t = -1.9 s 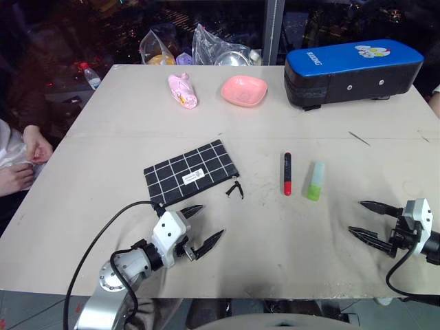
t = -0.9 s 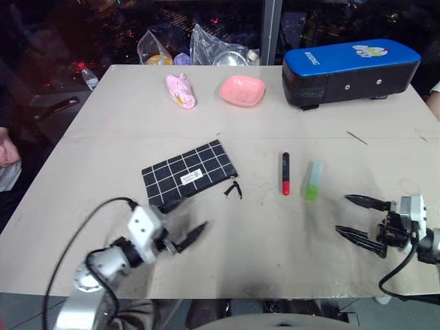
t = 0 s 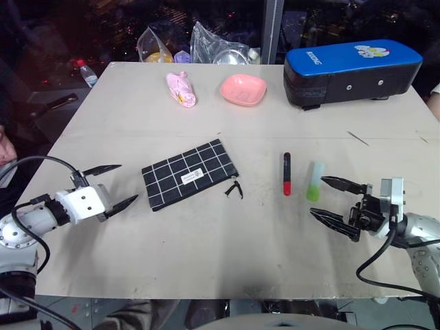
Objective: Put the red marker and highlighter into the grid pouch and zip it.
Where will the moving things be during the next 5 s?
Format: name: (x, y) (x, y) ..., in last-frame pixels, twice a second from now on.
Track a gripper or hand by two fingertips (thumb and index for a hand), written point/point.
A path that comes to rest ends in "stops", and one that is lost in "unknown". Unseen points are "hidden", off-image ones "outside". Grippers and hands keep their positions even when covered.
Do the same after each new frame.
black grid pouch: (191, 174) (198, 171) (205, 168) (210, 164) (213, 158) (212, 155) (222, 145) (251, 147) (257, 148) (263, 150) (265, 149)
water bottle with red cap: (91, 77) (91, 77) (91, 77) (91, 77) (91, 77) (91, 77) (91, 77) (90, 77) (88, 77) (84, 78) (30, 84)
left gripper: (122, 165)/(138, 195) (148, 165)/(162, 194) (173, 165)/(185, 193) (188, 156)/(198, 183) (204, 158)/(207, 167) (204, 161)/(205, 165) (218, 151)/(219, 154) (239, 151)/(240, 153) (243, 151)/(245, 154) (247, 153)/(249, 155) (249, 153)/(251, 155)
right gripper: (320, 177)/(309, 209) (320, 177)/(309, 208) (321, 176)/(309, 207) (323, 176)/(310, 206) (324, 175)/(310, 204) (323, 175)/(310, 204) (319, 159)/(301, 183) (311, 133)/(288, 145) (302, 136)/(292, 143) (294, 140)/(292, 144) (280, 144)/(279, 148)
human hand on the right: (0, 151)/(1, 164) (7, 150)/(4, 160) (12, 148)/(5, 156) (12, 148)/(4, 155) (11, 148)/(2, 156) (11, 148)/(3, 155) (9, 149)/(1, 157) (11, 143)/(10, 152) (53, 97)/(58, 105) (74, 69)/(84, 78) (17, 82)/(35, 75)

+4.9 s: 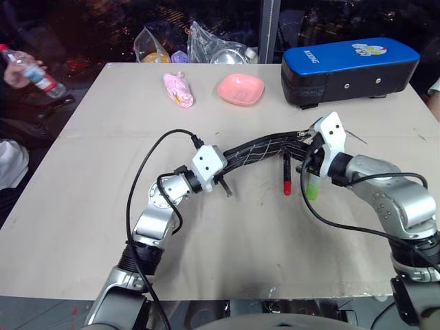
black grid pouch: (265, 149) (267, 150) (269, 148) (270, 145) (271, 142) (268, 139) (264, 138) (262, 138) (261, 140) (264, 143) (273, 148)
red and black marker: (287, 174) (289, 174) (291, 174) (292, 175) hidden (296, 173) (289, 173) (296, 159) (314, 137) (309, 136) (286, 148)
water bottle with red cap: (34, 73) (12, 129) hidden hidden hidden hidden hidden hidden (8, 152) (12, 154) (16, 155)
left gripper: (249, 153)/(250, 155) (252, 153)/(253, 156) (254, 152)/(256, 155) (255, 151)/(257, 154) (256, 148)/(258, 151) (253, 146)/(254, 148) (249, 145)/(251, 147) (248, 145)/(249, 148) (247, 146)/(248, 149) (250, 149)/(251, 152) (260, 153)/(261, 157)
right gripper: (283, 143)/(282, 146) (269, 150)/(268, 153) (247, 157)/(247, 160) (232, 164)/(232, 168) (247, 158)/(243, 178) (285, 166)/(272, 184) (296, 177)/(285, 185) (306, 163)/(300, 172) (329, 138)/(323, 149) (321, 133)/(319, 144) (292, 142)/(293, 152)
human hand on the right: (19, 71)/(40, 63) (6, 126)/(15, 120) outside outside outside outside outside outside (4, 155)/(18, 148) (7, 160)/(19, 155) (9, 164)/(20, 160)

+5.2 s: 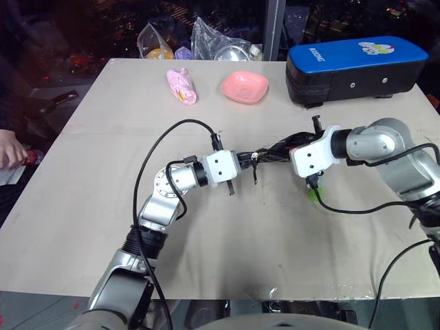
black grid pouch: (277, 151) (276, 147) (273, 142) (274, 143) (275, 144) (280, 146) (282, 147) (282, 146) (289, 148) (295, 149) (292, 145)
red and black marker: (276, 153) (263, 148) hidden hidden hidden hidden hidden hidden hidden hidden hidden
green highlighter: (316, 181) (316, 181) (316, 181) (321, 164) (327, 142) (307, 134) (321, 131) (336, 135) (291, 148) hidden hidden
water bottle with red cap: (16, 155) (15, 137) (75, 72) (86, 72) (90, 72) stops
left gripper: (265, 155)/(265, 159) (260, 150)/(261, 153) (256, 148)/(258, 151) (257, 149)/(259, 152) (259, 151)/(260, 153) (265, 152)/(266, 155) (265, 153)/(267, 155) (265, 152)/(267, 155) (270, 153)/(272, 155) (273, 152)/(274, 155) (274, 150)/(275, 153)
right gripper: (280, 145)/(283, 155) (291, 116)/(285, 159) (337, 165)/(309, 181) (335, 162)/(318, 171) (344, 140)/(334, 153) (326, 126)/(324, 141) (339, 122)/(339, 136) (355, 124)/(355, 139) (305, 136)/(307, 151) (307, 109)/(305, 151) (287, 151)/(275, 175)
human hand on the right: (10, 165)/(21, 160) (4, 139)/(16, 139) (68, 69)/(77, 63) (53, 103)/(61, 98) (22, 140)/(28, 138) (4, 165)/(12, 168) (3, 175)/(10, 181) outside outside outside (1, 167)/(5, 173)

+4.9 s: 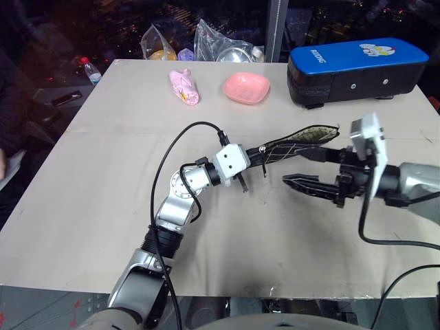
black grid pouch: (292, 145) (291, 145) (291, 145) (292, 145) (290, 147) (289, 147) (289, 146) (287, 145) (286, 144) (288, 143) (279, 142)
left gripper: (274, 151)/(275, 153) (274, 150)/(275, 153) (274, 150)/(275, 153) (275, 151)/(276, 153) (273, 151)/(275, 153) (273, 151)/(274, 154) (273, 151)/(274, 154) (272, 151)/(274, 153) (272, 150)/(274, 153) (273, 150)/(274, 153) (263, 143)/(264, 147)
right gripper: (294, 151)/(283, 178) (256, 152)/(246, 163) (261, 157)/(258, 161) (278, 147)/(276, 151) (343, 131)/(340, 134) (336, 127)/(333, 130) (306, 134)/(294, 147) (302, 131)/(291, 141) (302, 129)/(297, 133) (318, 123)/(316, 125) (333, 129)/(317, 132)
human hand on the right: (0, 172)/(3, 177) (7, 148)/(14, 157) (10, 140)/(17, 148) (8, 142)/(15, 151) (1, 165)/(5, 172) outside outside outside (6, 150)/(13, 159) (8, 142)/(16, 150) (8, 143)/(15, 152)

